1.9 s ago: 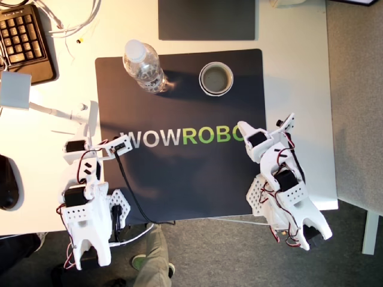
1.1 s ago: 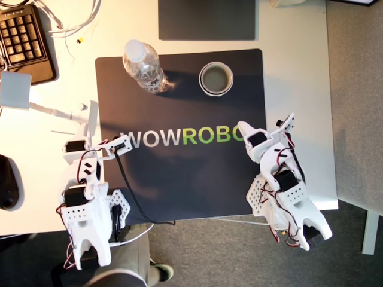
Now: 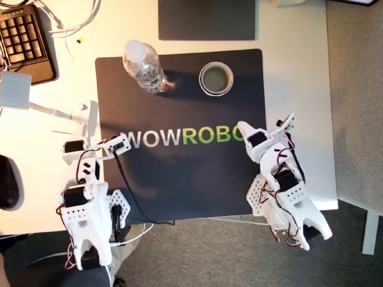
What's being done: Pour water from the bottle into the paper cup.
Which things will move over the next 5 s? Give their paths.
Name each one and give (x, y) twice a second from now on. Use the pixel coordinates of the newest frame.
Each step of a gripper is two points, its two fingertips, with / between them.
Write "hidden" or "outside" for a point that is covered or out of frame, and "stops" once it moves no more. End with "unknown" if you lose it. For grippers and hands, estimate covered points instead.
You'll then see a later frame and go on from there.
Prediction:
clear plastic water bottle: (145, 68) (145, 68) (145, 68) (144, 66) (143, 65) (148, 55) (156, 40) (151, 39) (148, 43) (150, 47) (150, 48)
paper cup: (216, 79) (216, 79) (216, 79) (214, 79) (213, 79) (213, 76) (215, 72) (219, 82) (220, 90) (218, 84) (220, 83)
left gripper: (84, 124)/(87, 124) (101, 113)/(105, 115) (141, 88)/(150, 93) (122, 81)/(156, 81) (104, 73)/(163, 68) (113, 54)/(164, 55) (139, 26)/(161, 41) (146, 23)/(156, 41) (151, 29)/(154, 46) (158, 37)/(157, 51) (159, 38)/(157, 53)
right gripper: (238, 124)/(241, 122) (262, 96)/(264, 96) (248, 96)/(252, 94) (226, 98)/(242, 86) (204, 100)/(233, 77) (196, 94)/(227, 70) (197, 82)/(224, 64) (200, 90)/(227, 69) (201, 99)/(227, 74) (201, 94)/(226, 71) (202, 93)/(227, 70)

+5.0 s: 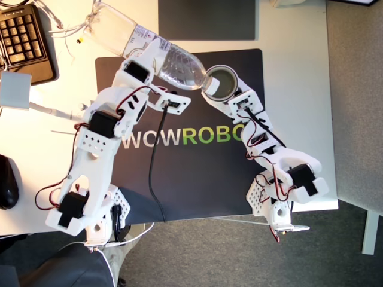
clear plastic water bottle: (150, 48) (150, 47) (150, 46) (150, 46) (152, 46) (152, 47) (151, 51) (150, 54) (150, 56) stops
paper cup: (220, 83) (217, 91) (216, 92) (216, 92) (216, 92) (216, 92) (218, 92) (220, 92) (222, 93) (223, 95) (222, 100)
left gripper: (159, 38)/(157, 53) (158, 36)/(157, 51) (158, 35)/(157, 50) (159, 35)/(158, 50) (161, 36)/(160, 51) (161, 37)/(160, 52) (161, 41)/(159, 56) (160, 44)/(158, 58) (159, 46)/(157, 61) stops
right gripper: (202, 93)/(227, 70) (199, 99)/(224, 75) (198, 100)/(223, 76) (198, 100)/(223, 77) (198, 100)/(223, 77) (198, 100)/(223, 76) (200, 100)/(225, 76) (201, 101)/(227, 77) (202, 102)/(228, 78) (204, 103)/(230, 80) (203, 108)/(229, 85)

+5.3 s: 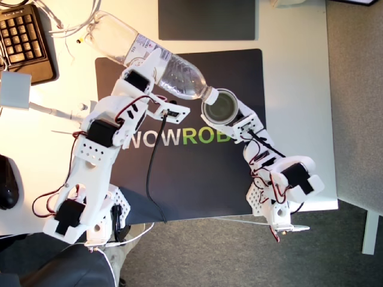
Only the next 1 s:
left gripper: (160, 48)/(157, 62) (165, 51)/(163, 66) (165, 54)/(162, 68)

